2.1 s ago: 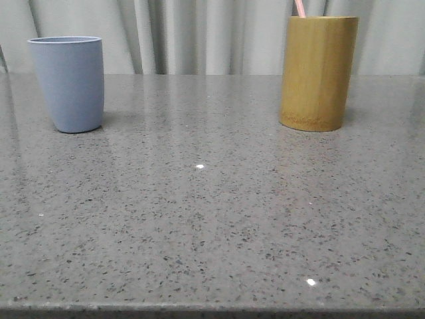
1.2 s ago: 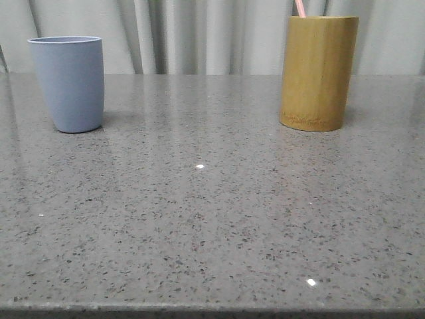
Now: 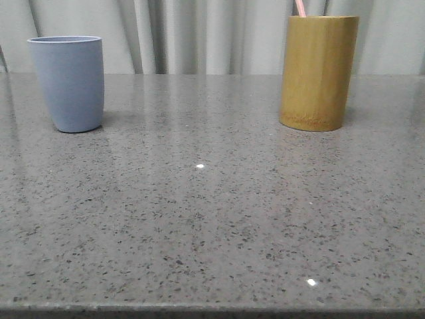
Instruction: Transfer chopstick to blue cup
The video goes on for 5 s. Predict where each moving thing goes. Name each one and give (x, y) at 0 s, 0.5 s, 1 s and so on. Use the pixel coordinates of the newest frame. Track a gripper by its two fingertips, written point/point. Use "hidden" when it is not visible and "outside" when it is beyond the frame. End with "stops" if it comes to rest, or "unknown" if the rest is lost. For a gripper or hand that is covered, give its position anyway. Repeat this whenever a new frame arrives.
blue cup: (70, 83) (70, 83) (70, 83) (70, 83) (70, 83) (70, 83) (68, 82) (111, 55) (174, 54) (212, 72) (215, 80)
black gripper: outside outside outside outside outside (19, 65)/(60, 54) (36, 75)/(50, 68) (74, 48)/(86, 42) (140, 48)/(152, 42) (179, 64)/(197, 56) (177, 64)/(209, 55)

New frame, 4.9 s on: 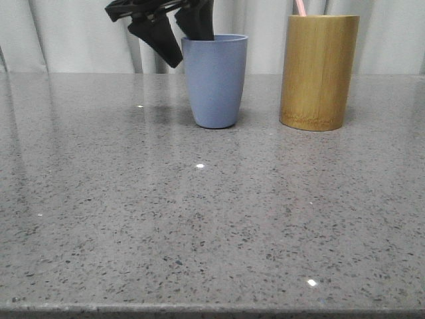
pink chopstick: (302, 13) (302, 13) (302, 13) (302, 13) (302, 13) (302, 13) (302, 13) (302, 13) (312, 10) (321, 7) hidden

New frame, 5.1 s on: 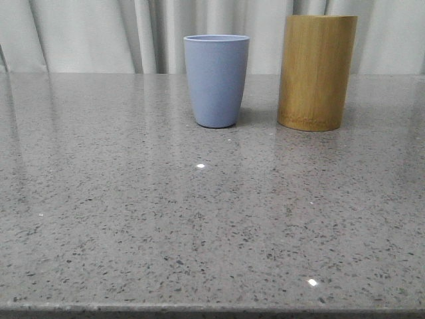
pink chopstick: hidden (218, 15) (209, 22) (198, 26) stops

